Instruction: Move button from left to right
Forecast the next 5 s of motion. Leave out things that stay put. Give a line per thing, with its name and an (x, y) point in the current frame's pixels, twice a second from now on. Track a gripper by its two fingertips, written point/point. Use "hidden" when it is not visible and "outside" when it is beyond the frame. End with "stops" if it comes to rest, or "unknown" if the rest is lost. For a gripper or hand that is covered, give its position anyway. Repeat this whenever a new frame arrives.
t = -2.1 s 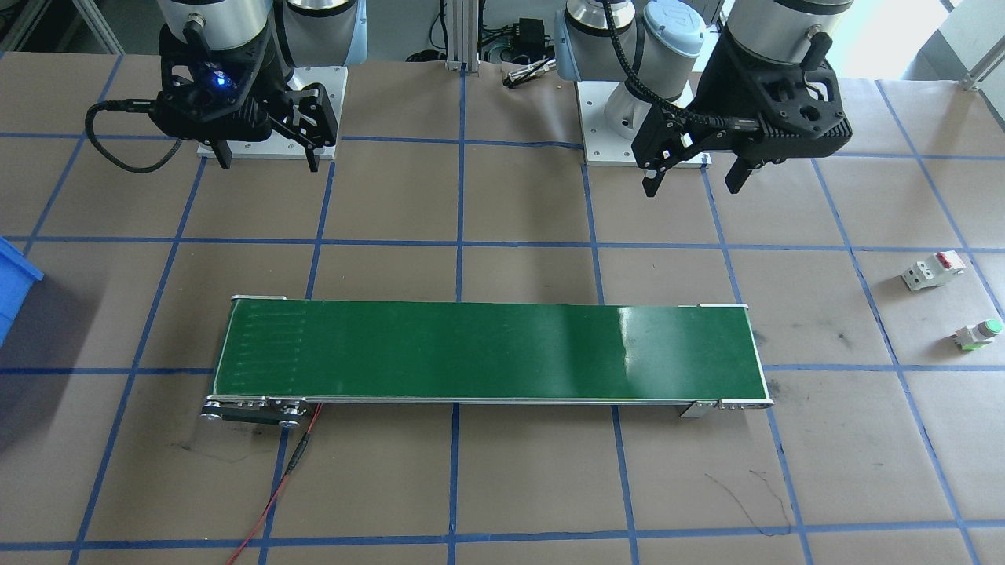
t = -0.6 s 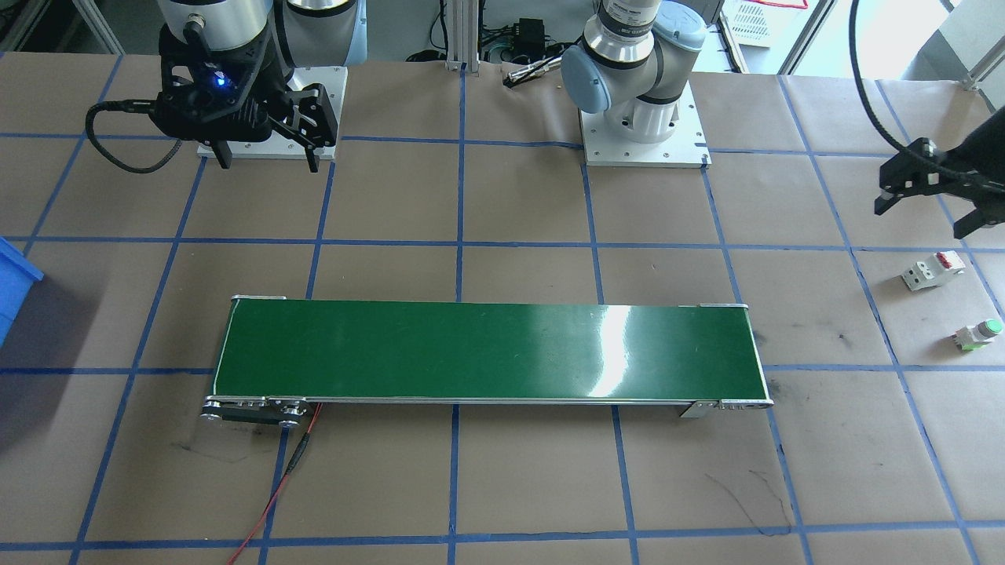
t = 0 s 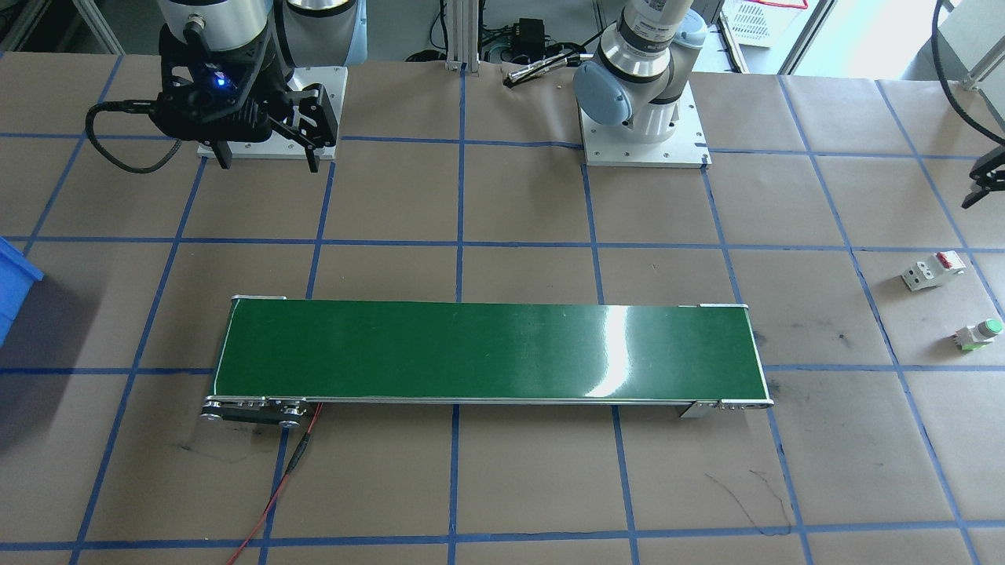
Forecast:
green-capped push button: (978, 334) (978, 334) (978, 334) (978, 334) (978, 334) (978, 334) (978, 331) (978, 326) (991, 322) (1000, 333) (966, 339)
right gripper: (964, 207)/(1003, 239) (983, 249)/(1003, 288) (998, 283)/(1003, 328) (998, 295)/(1003, 342) (982, 298)/(997, 346) (966, 302)/(989, 350) (962, 309)/(982, 346) (968, 317)/(979, 339) (983, 313)/(998, 335) outside (930, 333)/(967, 345)

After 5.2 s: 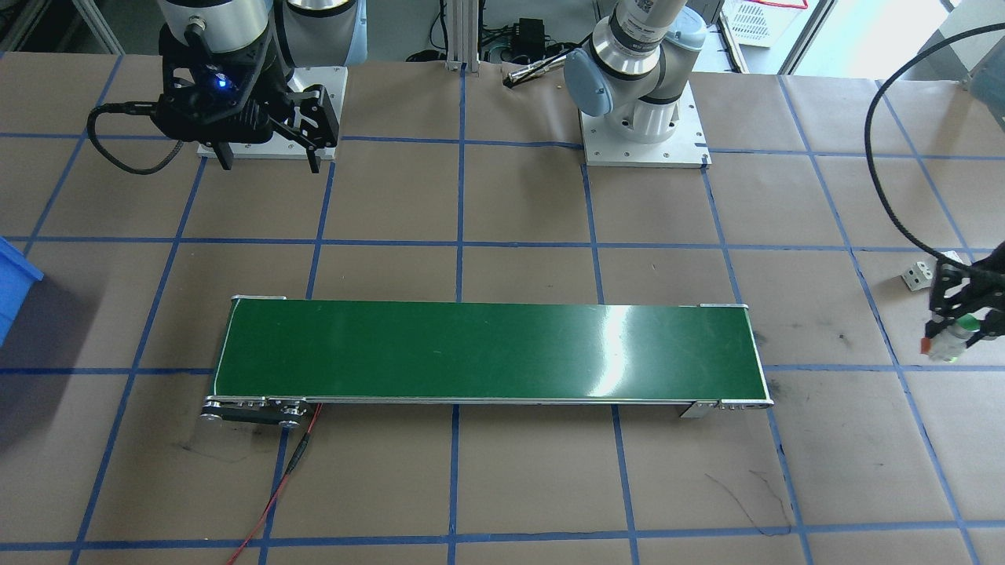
green-capped push button: (948, 339) (838, 344) (731, 348) (723, 349) (715, 350) (696, 349) (655, 348) (621, 347) (599, 346) (568, 345) (525, 344)
left gripper: (228, 168)/(317, 171) (228, 168)/(317, 171) (228, 168)/(317, 171) (228, 168)/(318, 172) (229, 168)/(318, 172) (229, 168)/(319, 172) (228, 168)/(318, 172) (229, 173)/(318, 176) (233, 188)/(320, 191) (247, 220)/(331, 221) (273, 276)/(353, 272)
right gripper: (930, 333)/(967, 345) (823, 335)/(855, 352) (721, 337)/(746, 358) (713, 337)/(747, 365) (705, 337)/(748, 372) (696, 338)/(751, 377) (684, 342)/(756, 378) (674, 332)/(760, 360) (668, 301)/(759, 312) (664, 281)/(758, 283) (662, 276)/(757, 280)

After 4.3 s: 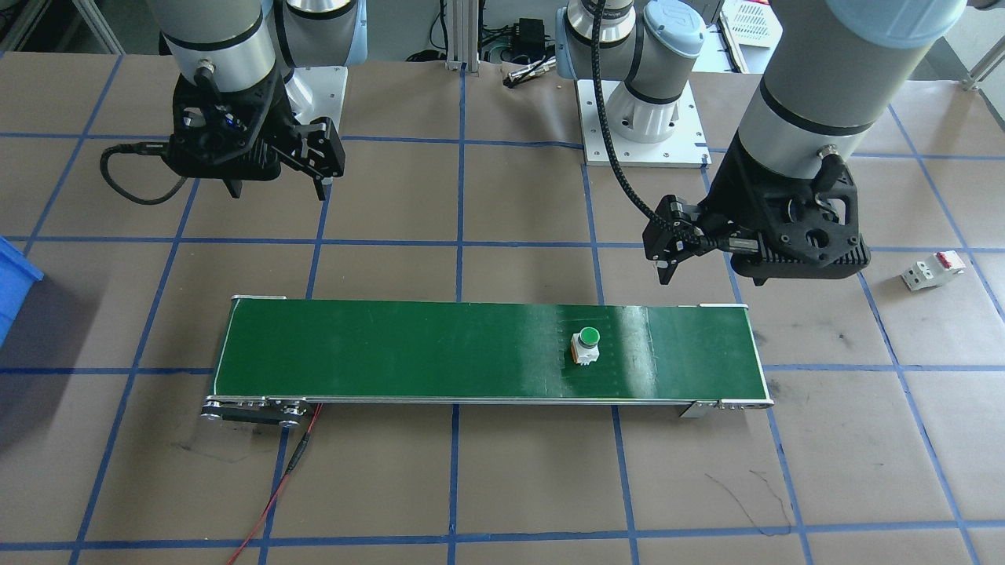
green-capped push button: (586, 345) (543, 345) (500, 344) (462, 344) (427, 344) (392, 344) (357, 344) (313, 346) (256, 351) (132, 329) (6, 293)
left gripper: (236, 196)/(322, 199) (262, 253)/(344, 251) (289, 310)/(365, 303) (300, 336)/(374, 328) (297, 337)/(371, 331) (302, 340)/(367, 334) (308, 342)/(362, 337) (293, 346)/(337, 340) (241, 353)/(275, 344) (122, 331)/(144, 321) (0, 297)/(13, 286)
right gripper: (664, 282)/(758, 284) (663, 278)/(757, 281) (662, 274)/(756, 278) (663, 270)/(758, 276) stops

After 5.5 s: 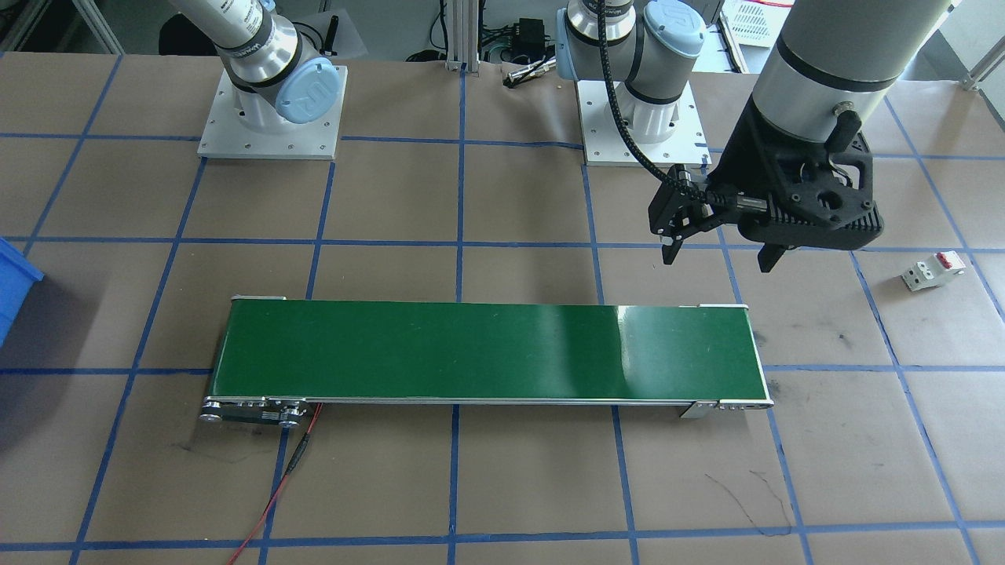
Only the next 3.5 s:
left gripper: outside outside outside outside (14, 168)/(108, 149) (72, 158)/(165, 144) (151, 147)/(242, 138) (185, 144)/(276, 138)
right gripper: (667, 264)/(765, 272) (667, 264)/(765, 272) (667, 264)/(765, 272) (668, 264)/(765, 272) (670, 265)/(767, 273) (680, 267)/(777, 275) (692, 268)/(788, 276) (694, 268)/(790, 276)

